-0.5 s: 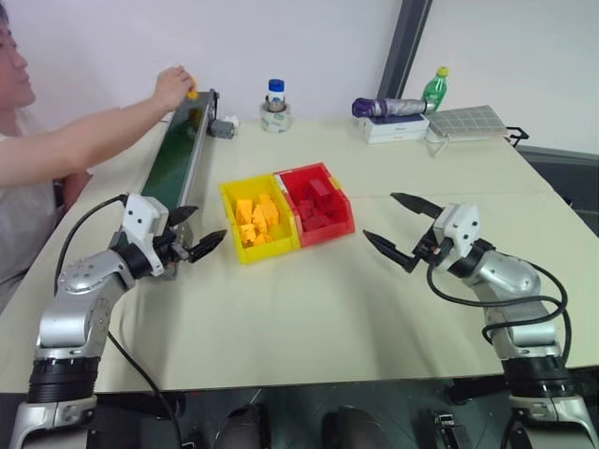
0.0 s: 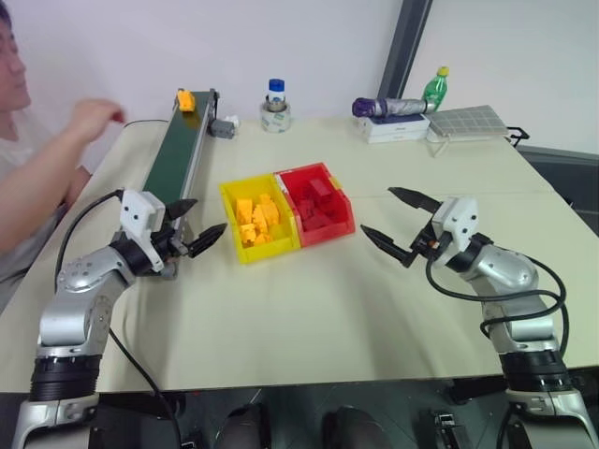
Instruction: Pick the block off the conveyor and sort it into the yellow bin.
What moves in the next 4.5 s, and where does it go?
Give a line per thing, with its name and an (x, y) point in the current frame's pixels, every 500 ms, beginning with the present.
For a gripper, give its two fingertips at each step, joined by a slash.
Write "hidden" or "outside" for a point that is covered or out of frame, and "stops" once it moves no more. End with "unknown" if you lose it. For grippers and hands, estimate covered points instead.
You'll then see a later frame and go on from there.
yellow toy block: (186, 100) (182, 110) (178, 120) (175, 131) (170, 144) (165, 158) (158, 170) (153, 171) (191, 179) (245, 208)
left gripper: (197, 200)/(227, 224) (161, 200)/(199, 218) (124, 200)/(170, 213) (94, 198)/(144, 203) (97, 189)/(146, 195) (120, 167)/(167, 171) (138, 162)/(179, 165) (140, 166)/(164, 166) (174, 152)/(202, 157) (223, 153)/(256, 164)

